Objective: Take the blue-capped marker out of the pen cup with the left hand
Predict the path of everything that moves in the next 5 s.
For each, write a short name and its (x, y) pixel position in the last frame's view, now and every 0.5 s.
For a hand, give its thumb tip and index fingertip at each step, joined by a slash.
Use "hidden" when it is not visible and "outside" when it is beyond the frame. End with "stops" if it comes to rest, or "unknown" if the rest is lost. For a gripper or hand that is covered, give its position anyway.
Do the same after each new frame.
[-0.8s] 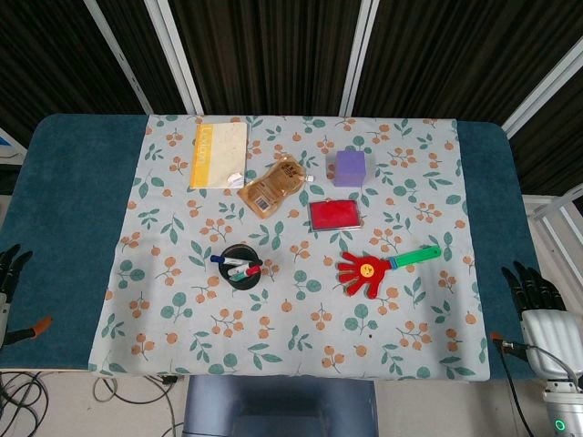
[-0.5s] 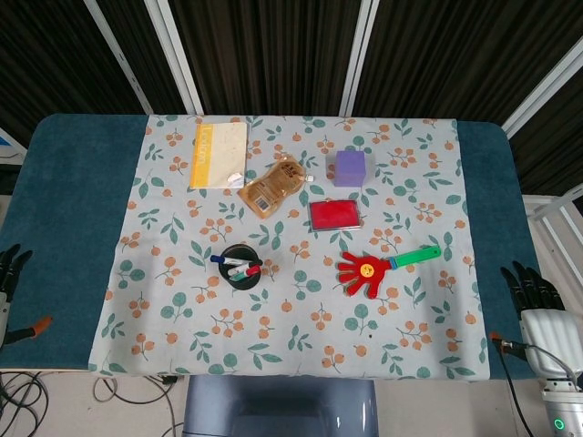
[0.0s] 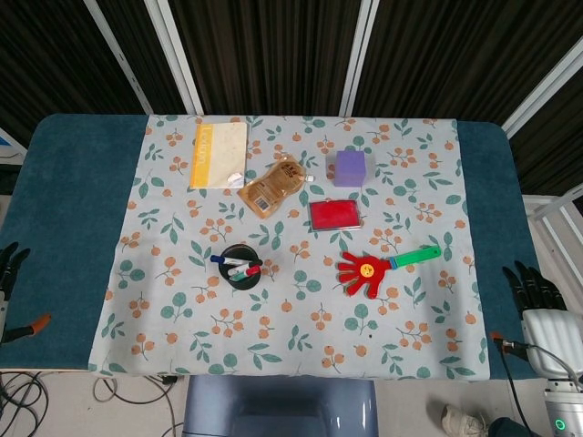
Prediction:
blue-capped marker: (233, 261) (233, 261) (233, 261) (233, 261) (233, 261) (233, 261) (233, 261) (233, 261) (235, 261) (230, 252) (192, 228)
left robot hand: (49, 315)/(30, 249) (65, 303)/(49, 239) (120, 267)/(127, 211) (181, 265)/(193, 226) (202, 263)/(209, 239) (216, 265)/(220, 248) (215, 263)/(219, 251) (216, 263)/(217, 254) (217, 261)/(220, 253) (213, 252)/(215, 243) (173, 229)/(175, 220)

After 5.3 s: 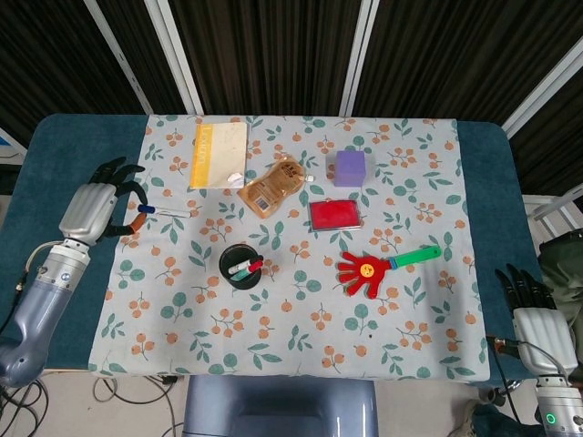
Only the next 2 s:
blue-capped marker: (164, 211) (182, 210) (213, 230) (208, 239) (203, 244)
left robot hand: (144, 214)/(146, 204) (163, 211)/(164, 202) (199, 229)/(200, 221) (180, 241)/(185, 203) (109, 275)/(105, 217)

